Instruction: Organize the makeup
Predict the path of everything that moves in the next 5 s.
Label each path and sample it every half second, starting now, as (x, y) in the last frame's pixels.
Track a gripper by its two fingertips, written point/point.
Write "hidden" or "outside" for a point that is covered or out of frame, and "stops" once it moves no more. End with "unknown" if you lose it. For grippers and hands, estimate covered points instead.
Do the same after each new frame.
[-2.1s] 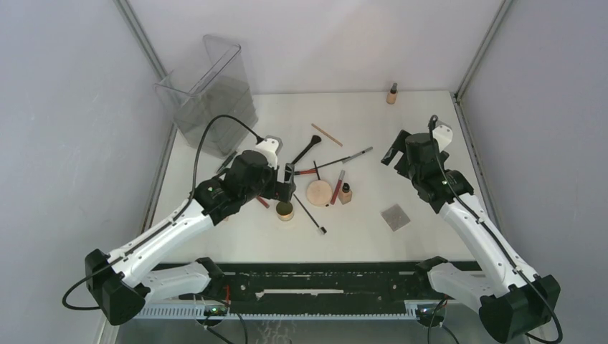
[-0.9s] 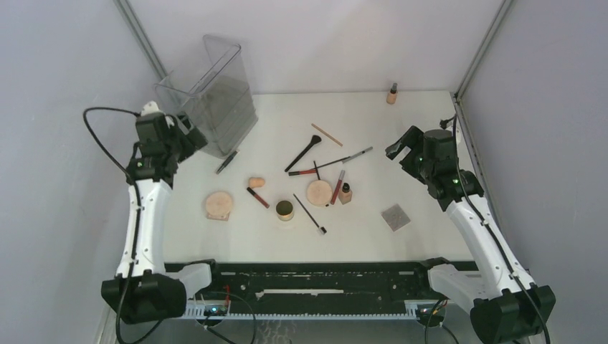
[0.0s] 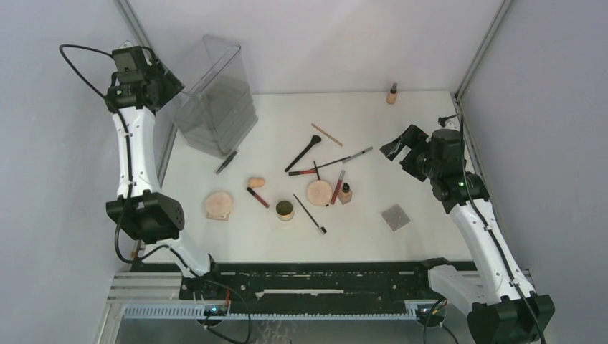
clear acrylic makeup organizer with lid: (210, 98) (215, 98) (223, 99) (224, 99) (224, 100) (225, 103) (225, 105) (225, 105) (225, 105) (217, 112) (209, 118)
dark grey makeup pen: (226, 163) (230, 166) (236, 170) (242, 176) (247, 181) stops
robot's left gripper: (168, 98)/(181, 86) (182, 98)/(189, 91) (217, 98)/(226, 90) (174, 85)/(195, 75) (174, 97)/(188, 87) (180, 106)/(187, 100) (200, 121)/(222, 120) (215, 91)/(236, 101) (214, 96)/(232, 105) (223, 99)/(229, 102) (228, 96)/(228, 96)

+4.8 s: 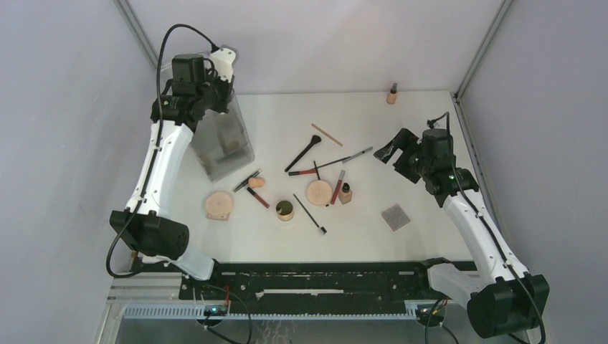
clear acrylic makeup organizer with lid: (211, 116) (209, 117) (208, 117) (209, 115) (210, 114) (213, 106) (216, 98) stops
robot's left gripper: (230, 98)/(230, 98) (233, 80)/(233, 80) (201, 94)/(224, 97) (209, 106)/(219, 108) (221, 101)/(221, 101) (237, 80)/(237, 80) (232, 49)/(257, 50) (139, 82)/(164, 71) (147, 93)/(163, 86) (154, 81)/(165, 76) (163, 80)/(163, 80)
robot's right gripper: (376, 154)/(395, 167) (378, 154)/(397, 167) (378, 156)/(397, 169) (376, 159)/(394, 172) (376, 159)/(395, 172) (378, 161)/(397, 174) (379, 166)/(398, 178) (372, 165)/(391, 176) stops

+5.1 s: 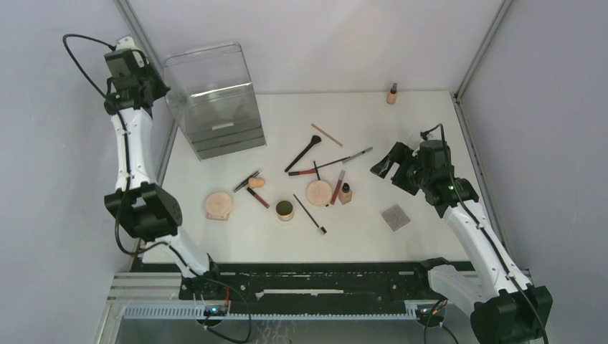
clear acrylic makeup organizer with lid: (216, 101) (226, 106) (237, 111) (236, 111) (236, 111) (236, 111) (234, 111) (232, 110) (224, 107) stops
robot's left gripper: (163, 85)/(163, 85) (175, 107)/(175, 107) (199, 112)/(205, 110) (188, 121)/(200, 116) (187, 129)/(203, 123) (188, 128)/(206, 124) (183, 139)/(203, 135) (183, 144)/(204, 139) (173, 151)/(201, 142) (175, 140)/(197, 127) (175, 126)/(191, 111)
robot's right gripper: (372, 169)/(392, 180) (366, 164)/(385, 175) (318, 145)/(337, 151) (296, 148)/(296, 148) (268, 135)/(268, 135) (265, 141)/(265, 141) (259, 138)/(259, 138) (255, 132)/(255, 132) (249, 128)/(249, 128) (239, 101)/(239, 101) (243, 106)/(244, 107)

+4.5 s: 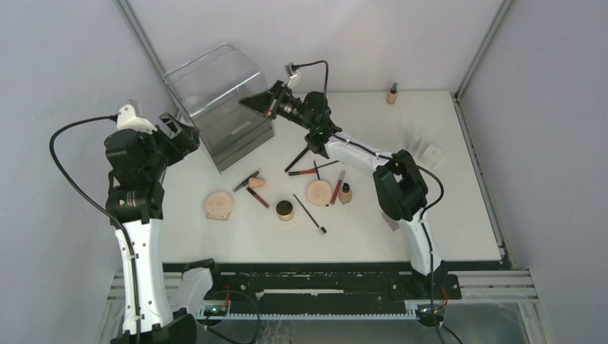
clear acrylic makeup organizer with lid: (220, 105) (220, 105) (220, 105) (220, 105) (223, 104) (224, 104) (224, 103) (224, 102) (225, 101) (226, 99) (228, 95)
robot's left gripper: (174, 141)/(196, 129) (176, 127)/(192, 112) (171, 114)/(185, 99) (177, 107)/(182, 101) (188, 106)/(192, 102) (195, 106)/(203, 98) (187, 108)/(202, 96) (193, 120)/(210, 109) (206, 120)/(220, 113) (221, 110)/(228, 102) (207, 72)/(210, 63)
robot's right gripper: (239, 101)/(239, 101) (243, 104)/(243, 105) (255, 129)/(257, 131) (253, 132)/(253, 132) (248, 129)/(248, 129) (247, 126)/(247, 126) (247, 125)/(247, 125) (245, 119)/(245, 120) (244, 108)/(244, 108) (245, 108)/(245, 109) (255, 115)/(256, 117)

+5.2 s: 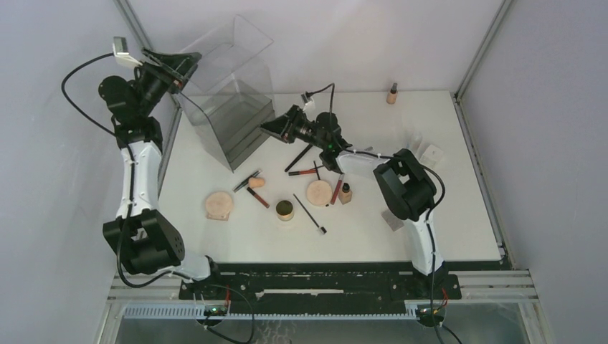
clear acrylic makeup organizer with lid: (228, 91) (222, 87) (218, 84) (213, 83) stops
robot's left gripper: (196, 63)/(198, 54) (168, 43)/(167, 32) (155, 37)/(150, 25) (145, 32)/(138, 17) stops
robot's right gripper: (260, 124)/(262, 127) (271, 153)/(273, 154) (275, 159)/(278, 161) (277, 160)/(280, 162) (274, 162)/(279, 164) (242, 108)/(258, 101) (262, 89)/(276, 85) (258, 82)/(262, 80) (257, 80)/(257, 80) (263, 88)/(263, 88) (265, 91)/(265, 91)

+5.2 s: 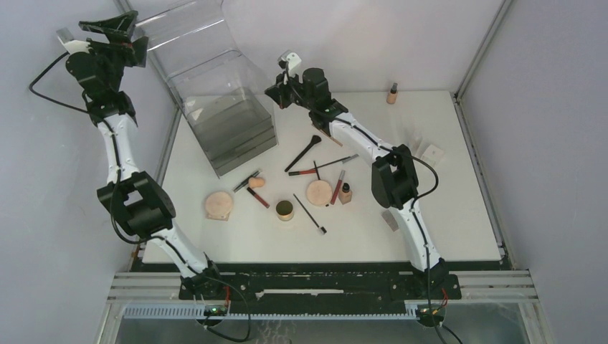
robot's left gripper: (143, 35)/(133, 12) (145, 30)/(134, 5) (144, 30)/(132, 6) (140, 30)/(122, 6) (133, 29)/(109, 11) (122, 32)/(100, 13) (130, 76)/(131, 49) (157, 115)/(173, 93) (202, 167)/(228, 157) (251, 196)/(280, 203) (266, 203)/(293, 207)
robot's right gripper: (266, 92)/(266, 92) (266, 92)/(266, 92) (267, 91)/(267, 91) (264, 92)/(264, 92) (264, 93)/(264, 93) (263, 93)/(263, 93) (263, 91)/(263, 91) (257, 102)/(274, 93) (315, 151)/(339, 145) (350, 177)/(378, 179) (348, 196)/(374, 198)

